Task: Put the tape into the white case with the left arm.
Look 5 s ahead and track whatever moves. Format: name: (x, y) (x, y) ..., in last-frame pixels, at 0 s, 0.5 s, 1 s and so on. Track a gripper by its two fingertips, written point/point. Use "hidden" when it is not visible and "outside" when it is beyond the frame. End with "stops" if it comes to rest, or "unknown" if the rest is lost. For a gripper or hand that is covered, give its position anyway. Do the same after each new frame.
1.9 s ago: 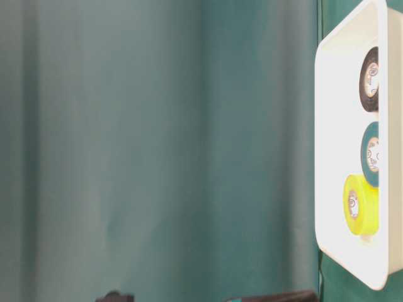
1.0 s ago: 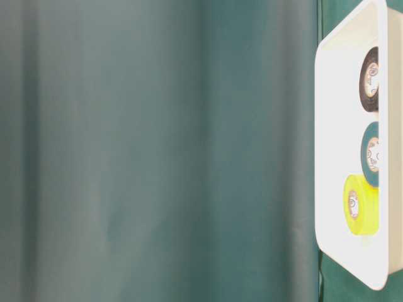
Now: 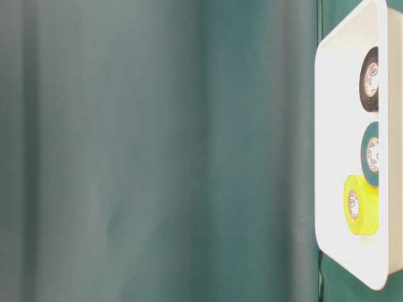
red tape roll: hidden hidden hidden hidden hidden hidden hidden hidden hidden (361, 243) (354, 231)
robot's left gripper: outside outside outside outside outside outside outside outside (373, 261)/(388, 277) (329, 221)/(340, 229) (320, 208)/(330, 214)

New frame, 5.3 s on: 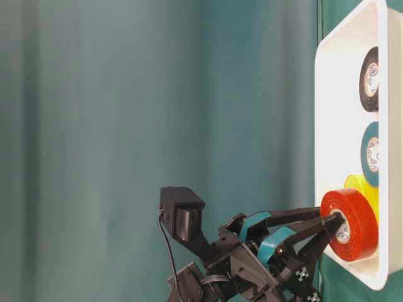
red tape roll: (349, 224) (363, 224) (371, 224) stops
robot's left gripper: (324, 210)/(334, 216) (321, 208)/(336, 216) (311, 203)/(349, 223) (297, 215)/(335, 239) (280, 262)/(315, 296) outside outside outside outside (312, 286)/outside (349, 210)/outside

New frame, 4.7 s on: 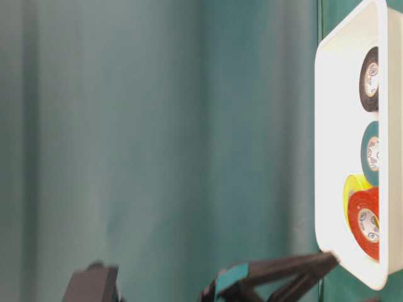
blue tape roll: hidden hidden hidden hidden hidden hidden hidden hidden (398, 149) (380, 145) (356, 149)
robot's left gripper: (325, 254)/outside (366, 179)/outside (399, 108)/outside outside outside outside outside outside (384, 130)/(400, 134) (340, 130)/(350, 132) (306, 139)/(313, 137)

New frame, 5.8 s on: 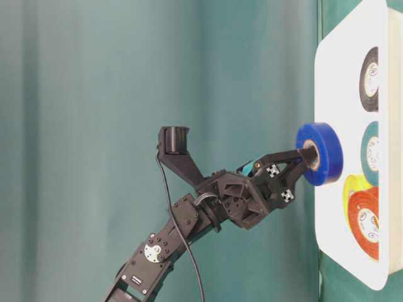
blue tape roll: (319, 154) (346, 147) (356, 135) stops
robot's left gripper: (303, 152)/(310, 149) (295, 152)/(317, 145) (292, 171)/(317, 166) (268, 209)/(293, 219) (269, 276)/outside outside outside outside outside outside outside

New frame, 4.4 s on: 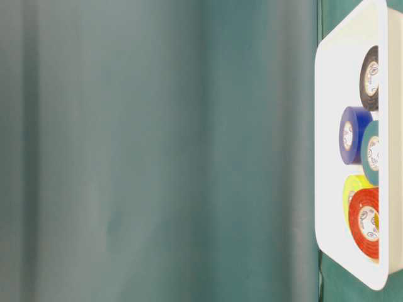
white tape roll: hidden hidden hidden hidden hidden hidden hidden hidden (378, 300) (352, 243) (314, 160)
robot's left gripper: outside outside outside outside outside outside outside outside outside (322, 213)/(334, 221) (295, 153)/(303, 153)

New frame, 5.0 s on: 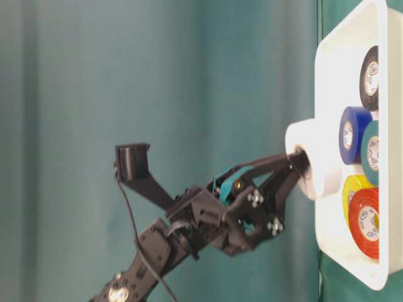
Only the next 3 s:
white tape roll: (313, 159) (312, 119) (313, 110) (344, 95) (351, 92) stops
robot's left gripper: (294, 152)/(302, 152) (296, 120)/(304, 117) (298, 110)/(306, 107) (293, 119)/(320, 108) (284, 165)/(310, 163) (295, 210)/(322, 221) (324, 256)/(357, 286)

